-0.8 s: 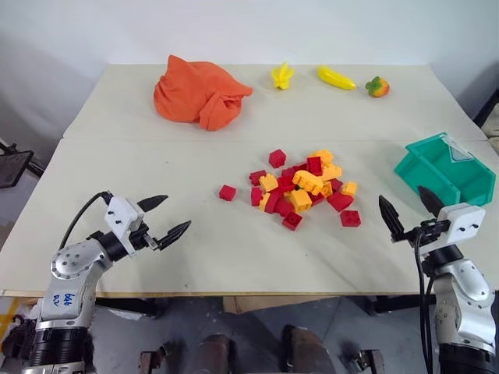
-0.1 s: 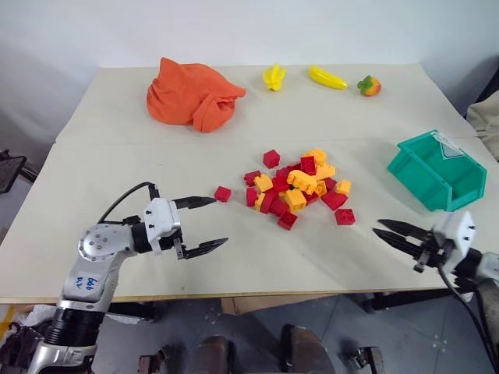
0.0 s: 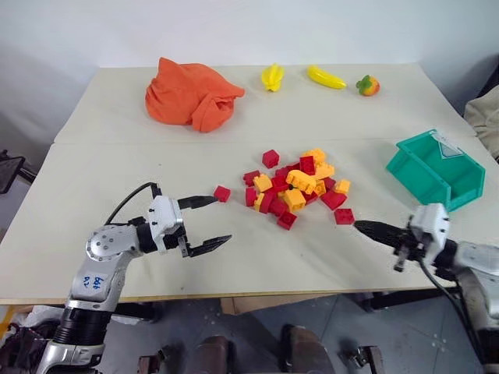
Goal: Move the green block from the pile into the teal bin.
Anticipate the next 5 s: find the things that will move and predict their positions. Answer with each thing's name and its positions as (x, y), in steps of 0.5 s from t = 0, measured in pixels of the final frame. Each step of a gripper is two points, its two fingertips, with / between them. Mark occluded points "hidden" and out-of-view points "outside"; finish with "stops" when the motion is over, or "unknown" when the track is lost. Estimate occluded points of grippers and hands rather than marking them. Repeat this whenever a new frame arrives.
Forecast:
green block: hidden (302, 182) (300, 184) (300, 186) (296, 186) (298, 185) (295, 185) (291, 185) (288, 184) (290, 184) (286, 186)
long yellow block: (301, 181) (303, 163) (304, 164) (303, 170) (298, 170) (300, 170) (299, 170) stops
sloped yellow block: (321, 171) (326, 166) (332, 165) (334, 166) (328, 165) (330, 165) (328, 165) (327, 164) stops
square yellow block: (294, 199) (296, 199) (293, 200) (291, 201) (287, 200) (289, 200) (288, 202) (286, 203) (283, 202) (286, 203) (281, 206)
small yellow block: (262, 182) (264, 182) (265, 182) (264, 182) (260, 182) (261, 182) (259, 182) (256, 183) (252, 183) stops
red block: (307, 164) (312, 155) (303, 151) (297, 152) (292, 151) (294, 151) (292, 151) (291, 150) stops
left gripper: (219, 199)/(232, 235) (192, 190)/(211, 220) (191, 183)/(212, 211) (194, 184)/(214, 213) (197, 188)/(214, 221) (206, 188)/(222, 222) (208, 190)/(224, 223) (211, 189)/(227, 223) (222, 186)/(238, 221) (214, 191)/(231, 224) (210, 189)/(228, 222)
right gripper: (353, 224)/(354, 222) (320, 184)/(320, 181) (307, 181)/(307, 178) (357, 193)/(359, 188) (379, 213)/(395, 191) (321, 201)/(336, 175) (293, 195)/(301, 174) (305, 190)/(310, 174) (331, 181)/(339, 164) (287, 192)/(296, 164) (291, 204)/(289, 176)

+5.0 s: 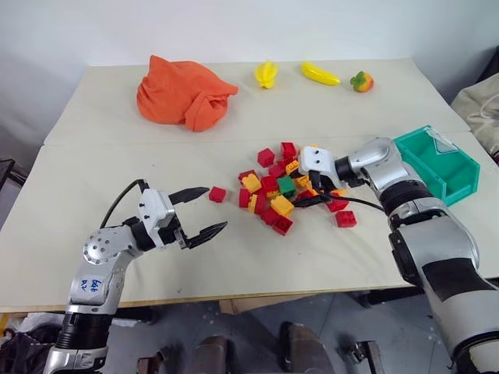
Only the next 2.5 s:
green block: (286, 186) (346, 165) (406, 143) (471, 142) hidden hidden
small yellow block: (251, 183) (247, 184) (242, 186) (236, 188) (238, 187) (241, 187)
left gripper: (210, 189)/(228, 222) (223, 184)/(240, 218) (235, 178)/(252, 213) (245, 176)/(262, 210) (223, 183)/(240, 217) (198, 193)/(214, 224)
right gripper: (291, 204)/(289, 176) (345, 180)/(350, 158) (398, 155)/(411, 139) (459, 147)/(476, 139) (419, 175)/(442, 153) (373, 219)/(389, 186)

